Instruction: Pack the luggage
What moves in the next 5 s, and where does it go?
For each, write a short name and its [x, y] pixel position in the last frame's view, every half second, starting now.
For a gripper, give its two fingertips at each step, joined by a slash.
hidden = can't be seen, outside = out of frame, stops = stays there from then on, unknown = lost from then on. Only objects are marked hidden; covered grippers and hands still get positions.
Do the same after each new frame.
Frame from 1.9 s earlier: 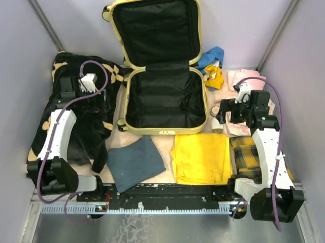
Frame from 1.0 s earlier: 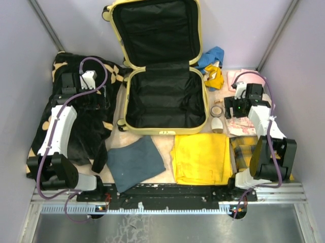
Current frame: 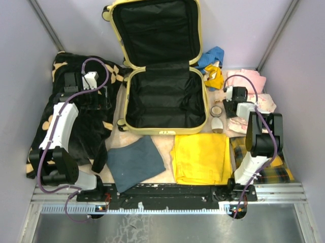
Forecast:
pink and cream printed garment: [250, 114] [256, 112] [250, 104] [248, 87] [212, 85] [187, 90] [171, 95] [160, 97] [157, 98] stops
robot's left gripper: [95, 105]/[111, 105] [95, 105]/[111, 105] [94, 105]/[110, 105] [94, 103]/[110, 103] [94, 101]/[110, 101] [94, 102]/[110, 102] [95, 105]/[111, 105] [95, 105]/[111, 105] [96, 106]/[111, 106] [97, 106]/[112, 109] [105, 108]/[118, 114]
robot's right gripper: [230, 116]/[234, 115] [243, 115]/[243, 115] [255, 97]/[255, 97] [254, 74]/[255, 74] [206, 69]/[206, 69] [172, 80]/[173, 80] [152, 95]/[153, 95] [141, 91]/[141, 91] [133, 100]/[140, 93] [134, 91]/[142, 80] [158, 116]/[163, 110]

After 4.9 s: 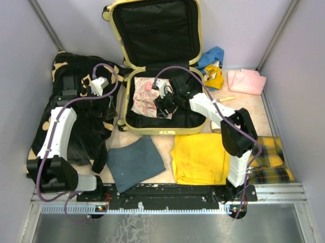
folded slate-blue garment: [134, 162] [134, 162] [134, 162] [134, 162] [134, 162] [134, 162] [134, 163] [134, 164] [140, 162] [146, 140] [152, 117]
robot's left gripper: [105, 108]/[117, 114] [106, 109]/[118, 115] [111, 108]/[121, 118] [133, 122]/[137, 137] [139, 161]/[138, 175] [155, 146]/[144, 159] [158, 150]/[144, 160] [147, 161]/[145, 162] [146, 155]/[146, 156] [150, 119]/[150, 120] [149, 105]/[150, 105]
robot's right gripper: [157, 116]/[163, 109] [166, 108]/[169, 104] [167, 108]/[175, 98] [198, 117]/[209, 108] [199, 128]/[210, 120] [201, 125]/[212, 118] [202, 126]/[214, 120] stops

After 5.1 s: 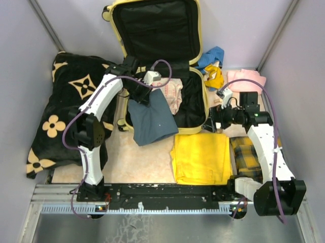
robot's left gripper: [148, 104]/[149, 105] [144, 104]/[145, 104] [144, 105]/[144, 105] [144, 106]/[144, 106] [144, 107]/[145, 107] [143, 107]/[144, 107] [140, 105]/[141, 105] [138, 110]/[139, 110] [130, 110]/[144, 109] [126, 97]/[140, 103] [132, 101]/[143, 110]
robot's right gripper: [202, 126]/[214, 120] [183, 125]/[193, 124] [169, 134]/[182, 138] [165, 129]/[174, 133] [161, 126]/[171, 132] [167, 125]/[167, 125] [175, 109]/[175, 109] [173, 111]/[173, 111] [167, 111]/[178, 110] [180, 93]/[194, 88] [235, 109]/[248, 106]

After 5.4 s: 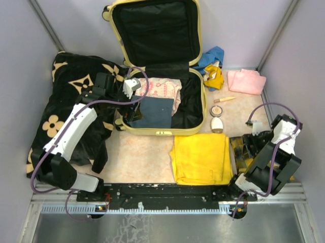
yellow and black plaid garment: [261, 160] [259, 150] [255, 134] [254, 130] [254, 133] [254, 135] [254, 135] [255, 134] [258, 128] [258, 117] [247, 101]
robot's right gripper: [242, 160]/[253, 158] [240, 147]/[249, 147] [244, 122]/[255, 118] [270, 136]/[276, 132] [253, 156]/[258, 153] [246, 153]/[255, 137] [240, 154]/[245, 137] [239, 150]/[241, 143] [244, 140]/[244, 140] [255, 113]/[256, 113] [249, 89]/[249, 89]

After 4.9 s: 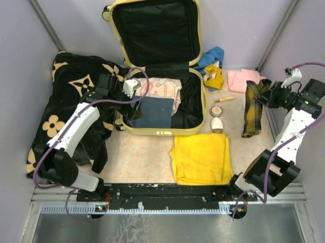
yellow and black plaid garment: [255, 105] [221, 97] [198, 101] [188, 104] [182, 105] [178, 105] stops
robot's left gripper: [131, 107]/[142, 116] [130, 102]/[142, 110] [131, 102]/[143, 110] [132, 103]/[144, 110] [132, 105]/[145, 111] [132, 103]/[144, 110] [158, 92]/[165, 101] [165, 102]/[171, 107] [159, 92]/[167, 99] [151, 122]/[158, 129] [159, 149]/[167, 157]
robot's right gripper: [256, 96]/[256, 96] [215, 84]/[215, 84] [187, 89]/[188, 89] [173, 95]/[173, 95] [167, 96]/[168, 96] [160, 95]/[168, 97] [177, 96]/[183, 94] [180, 115]/[186, 114] [187, 102]/[200, 96] [226, 112]/[242, 110] [227, 144]/[241, 140]

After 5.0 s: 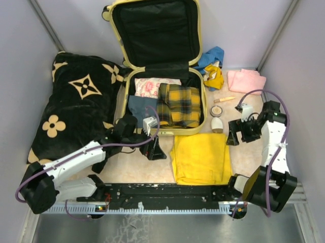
folded bright yellow garment: [201, 159] [201, 159] [201, 159] [201, 160] [199, 164] [197, 167] [197, 169] [194, 165] [188, 158] [172, 142] [160, 124]
robot's left gripper: [159, 148]/[166, 156] [162, 143]/[168, 156] [161, 143]/[166, 157] [163, 137]/[168, 152] [166, 130]/[170, 148] [171, 131]/[171, 149] [167, 147]/[168, 161] [170, 154]/[171, 158] [164, 150]/[164, 150] [145, 137]/[145, 137] [134, 110]/[134, 110]
robot's right gripper: [228, 143]/[242, 139] [223, 146]/[233, 140] [221, 142]/[223, 140] [222, 144]/[222, 143] [219, 151]/[219, 150] [215, 153]/[215, 152] [215, 154]/[215, 152] [215, 151]/[215, 149] [215, 142]/[215, 141] [197, 134]/[197, 133] [187, 108]/[187, 107]

